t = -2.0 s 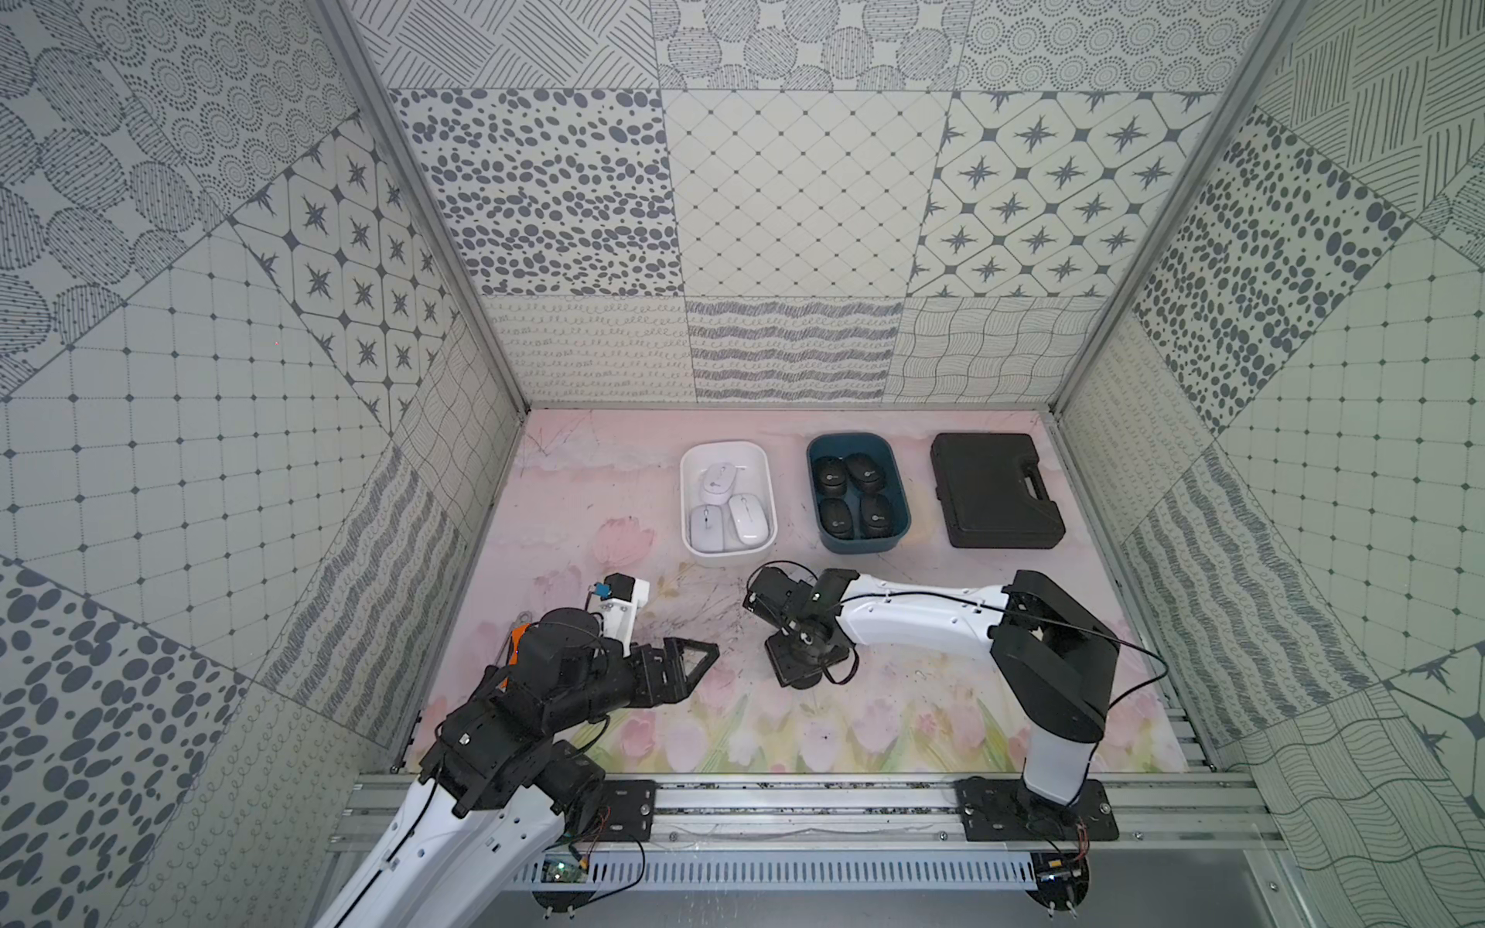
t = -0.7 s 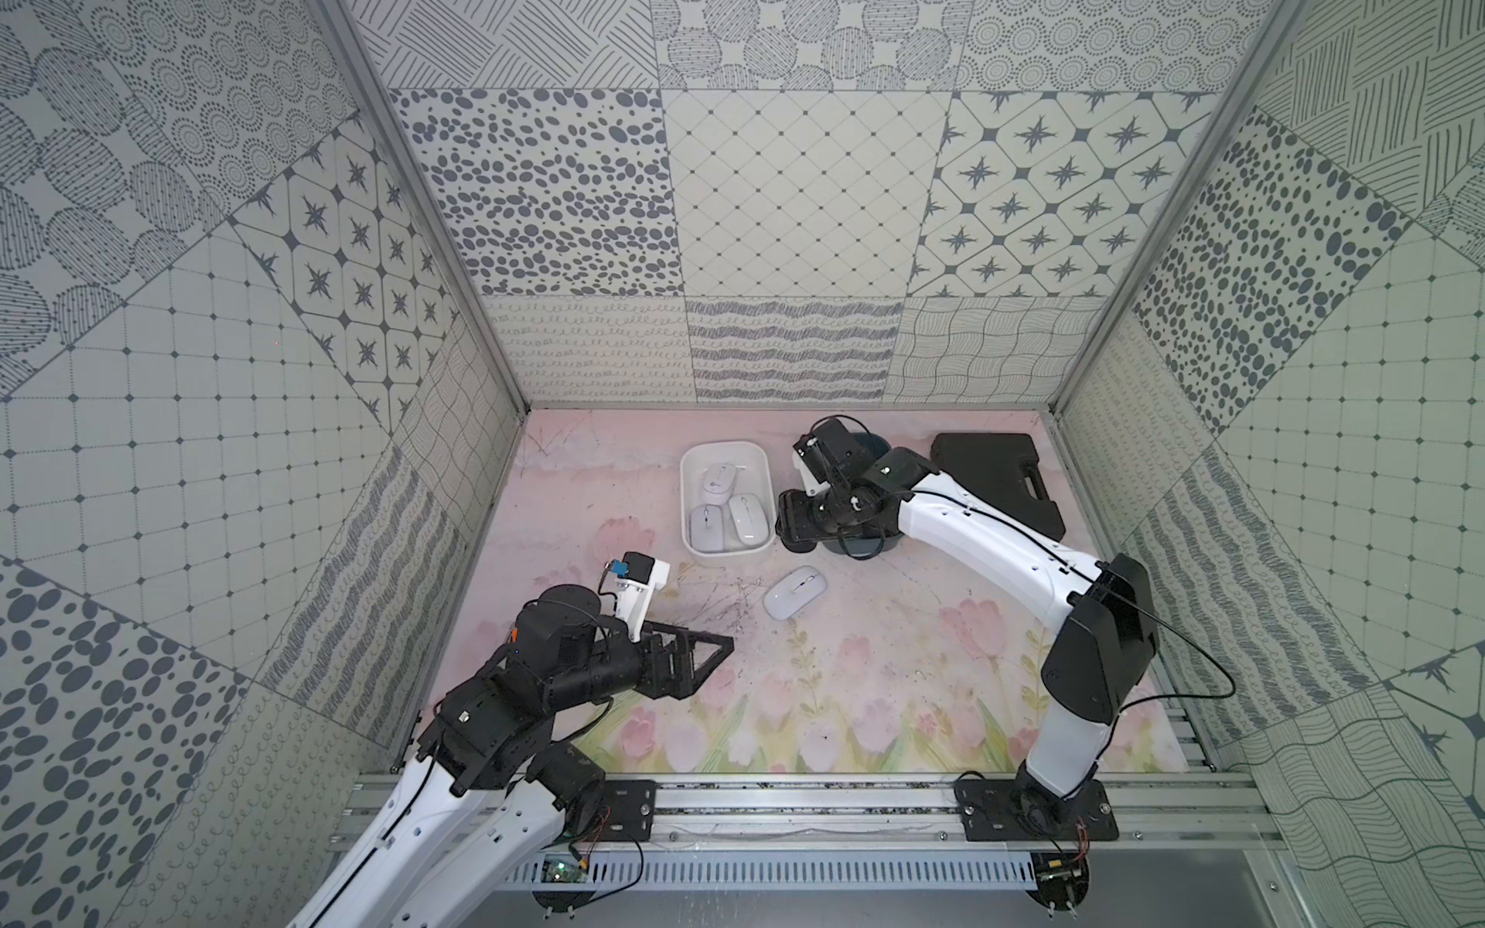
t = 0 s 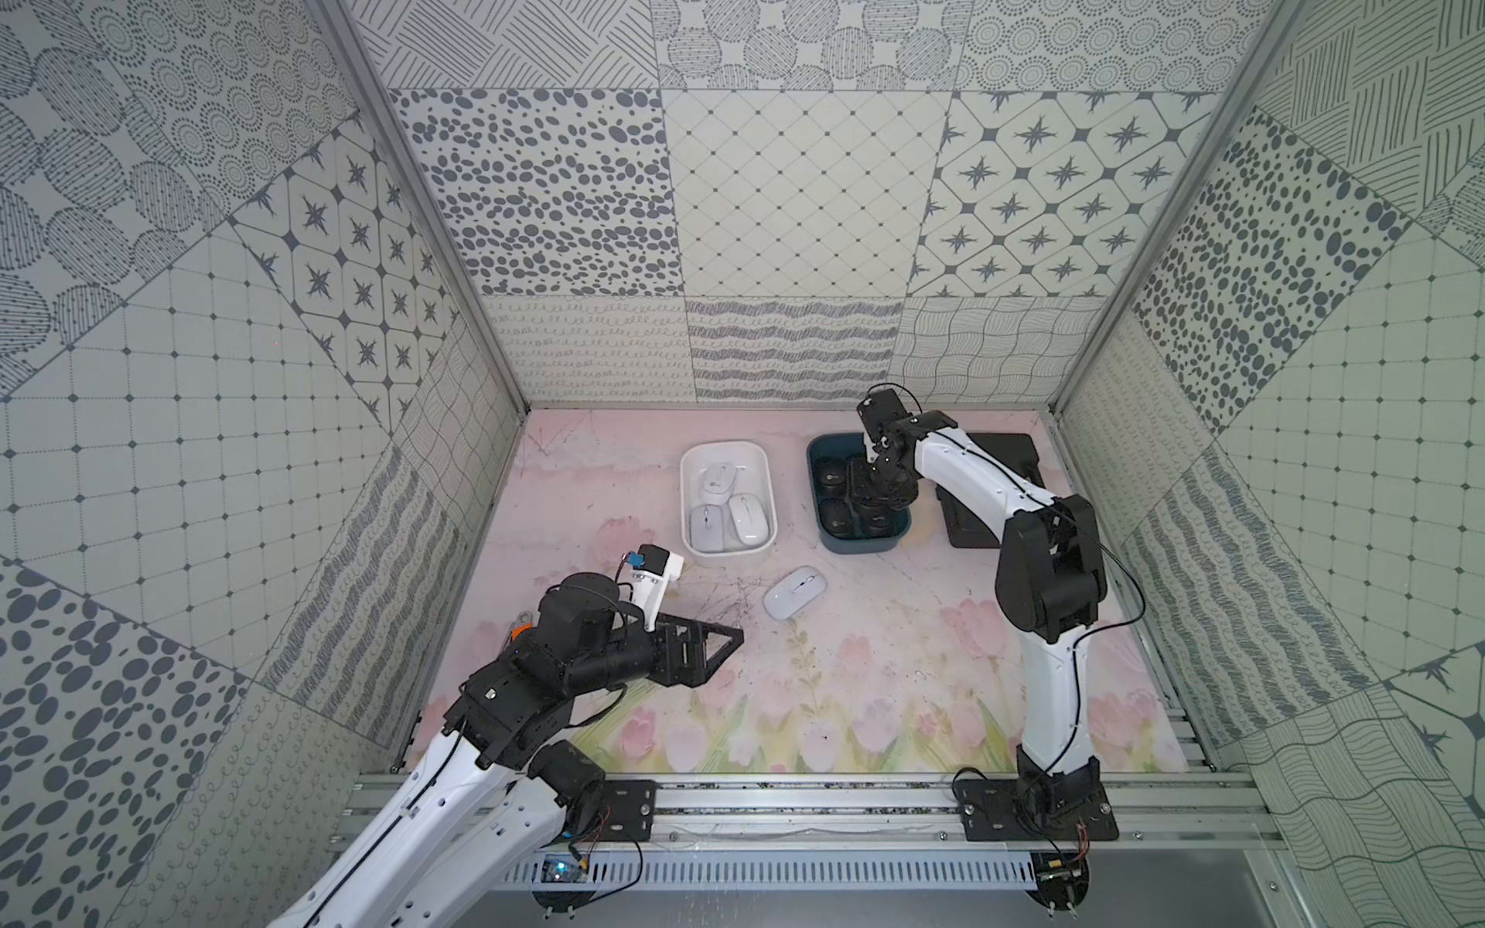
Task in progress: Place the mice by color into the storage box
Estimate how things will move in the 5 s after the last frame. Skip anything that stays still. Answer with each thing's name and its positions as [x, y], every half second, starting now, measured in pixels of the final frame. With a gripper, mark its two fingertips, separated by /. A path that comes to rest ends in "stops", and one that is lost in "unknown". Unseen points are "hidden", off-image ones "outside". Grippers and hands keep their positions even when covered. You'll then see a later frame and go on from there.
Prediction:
white mouse: [794, 592] [794, 592] [794, 592] [794, 592] [794, 592] [794, 592] [794, 592] [794, 592] [794, 592] [790, 583] [786, 561]
left gripper: [742, 638]/[742, 631] [744, 640]/[744, 631] [745, 638]/[745, 631] [760, 628]/[756, 618] [778, 615]/[771, 601] [795, 607]/[782, 589] [805, 608]/[786, 586] [805, 612]/[784, 587] [805, 609]/[784, 587] [803, 597]/[778, 577] [800, 572]/[772, 552]
right gripper: [863, 494]/[896, 496] [865, 498]/[899, 500] [865, 503]/[900, 505] [869, 505]/[894, 493] [874, 507]/[886, 478] [903, 521]/[902, 489] [944, 541]/[934, 522] [946, 544]/[934, 525] [943, 547]/[931, 530] [937, 550]/[927, 535] [931, 552]/[923, 538]

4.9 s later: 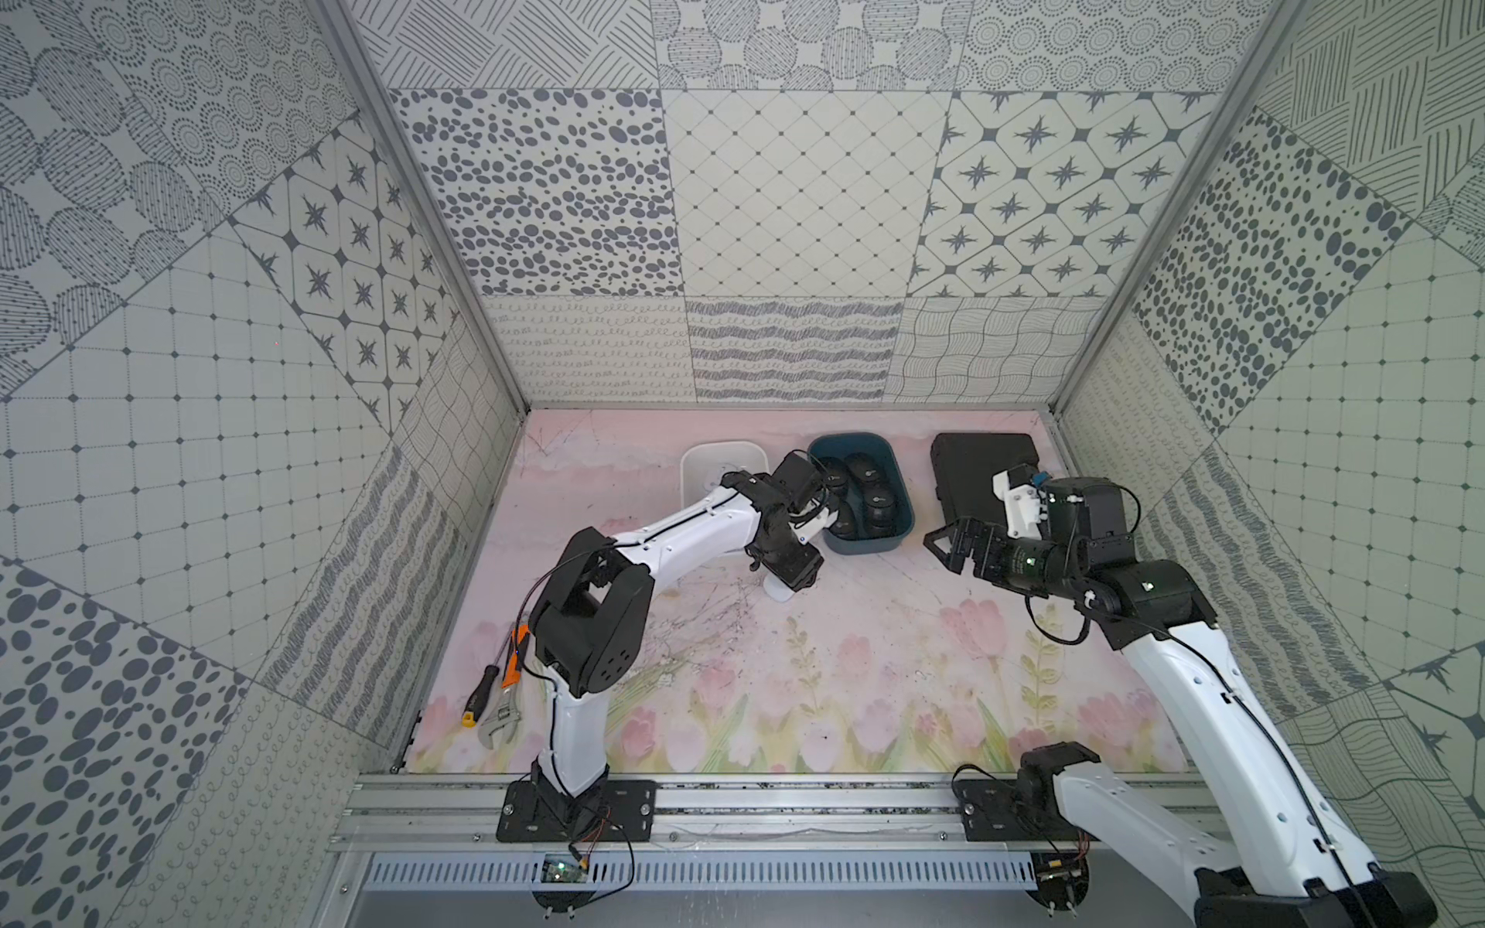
white mouse: [787, 575] [784, 503] [754, 473] [755, 476] [754, 477] [746, 478] [737, 478] stops
left gripper: [801, 587]/[773, 566] [798, 510]/[770, 494] [773, 473]/[740, 469] [771, 477]/[741, 470] [770, 478]/[740, 472] [758, 478]/[730, 475] [738, 478]/[717, 480] [724, 483]/[708, 485] [719, 483]/[703, 483] stops
right gripper: [933, 552]/[924, 538] [926, 552]/[919, 538] [917, 550]/[912, 538] [911, 549]/[906, 538] [910, 548]/[905, 538] [909, 550]/[904, 541] stops

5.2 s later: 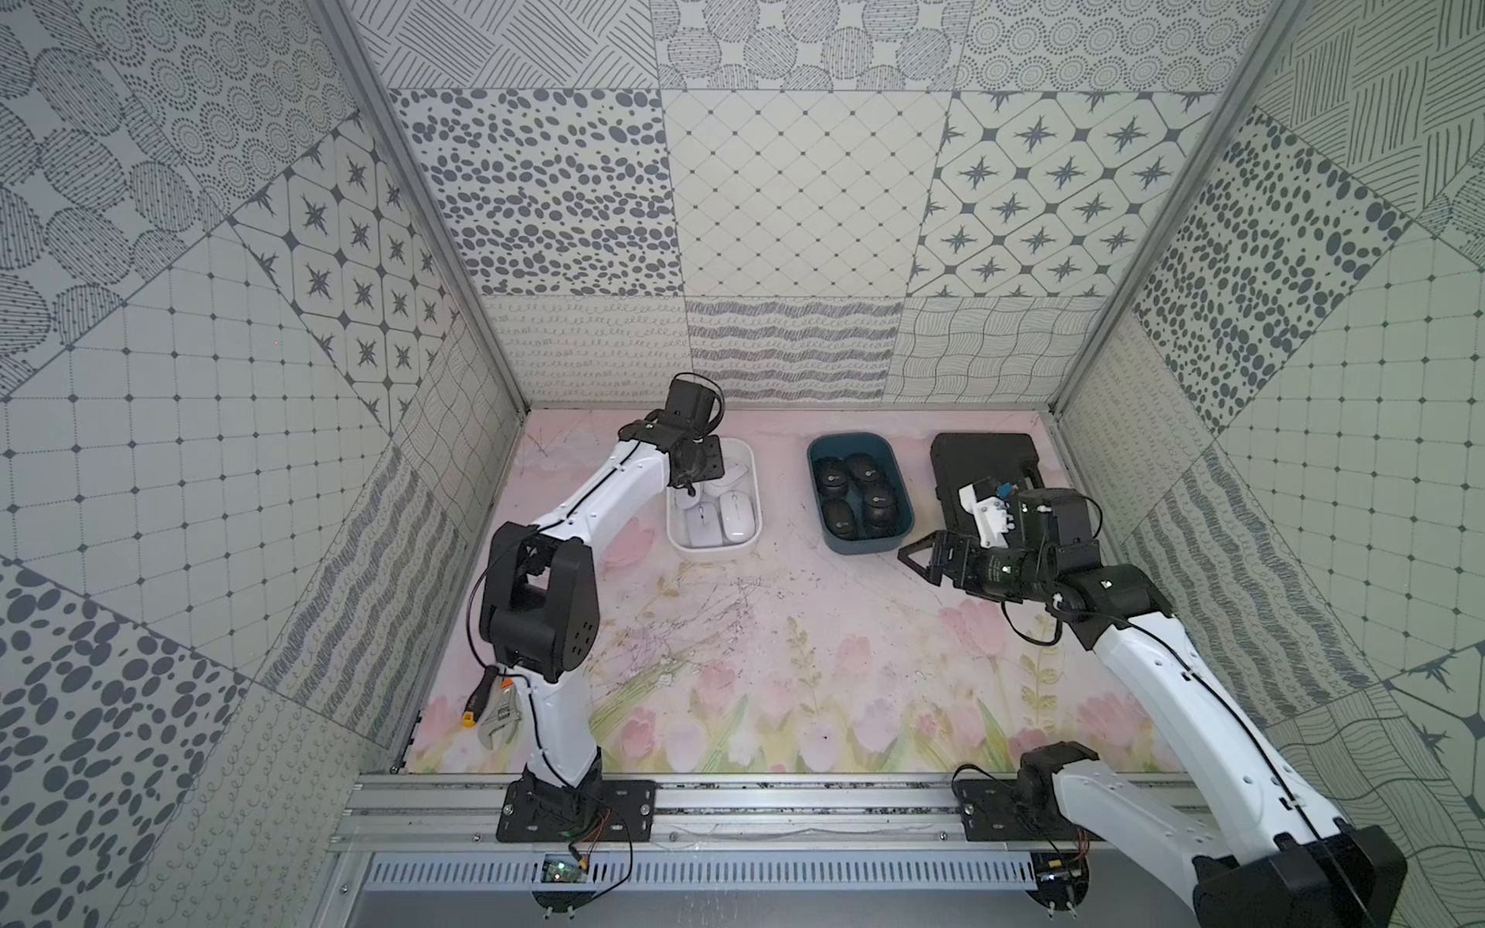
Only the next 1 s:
left gripper: [715, 480]/[689, 492] [679, 521]/[662, 505] [650, 554]/[640, 515]
right gripper: [903, 559]/[898, 550] [953, 555]/[948, 532] [993, 552]/[988, 517]

